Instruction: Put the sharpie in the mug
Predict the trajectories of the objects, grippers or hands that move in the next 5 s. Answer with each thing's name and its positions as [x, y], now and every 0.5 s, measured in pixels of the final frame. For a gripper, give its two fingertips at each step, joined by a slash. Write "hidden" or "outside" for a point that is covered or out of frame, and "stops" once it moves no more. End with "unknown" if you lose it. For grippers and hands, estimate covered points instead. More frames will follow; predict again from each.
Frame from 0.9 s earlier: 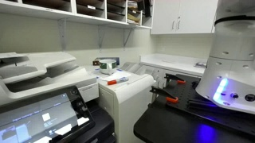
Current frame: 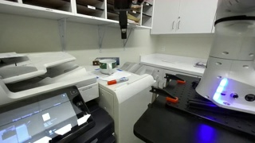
orange-capped marker: [118, 81] [118, 81] [118, 81] [118, 81] [118, 81] [115, 80] [113, 80] [107, 72] [104, 64] [103, 56] [104, 51]
gripper: [123, 38]/[124, 39] [115, 57]/[119, 60] [115, 61]/[120, 65] [113, 70]/[119, 75] [112, 77]/[117, 81] [110, 81]/[112, 83] [109, 82]/[111, 83] [103, 73]/[105, 74] [99, 61]/[101, 61] [99, 53]/[101, 54] [99, 49]/[101, 49]

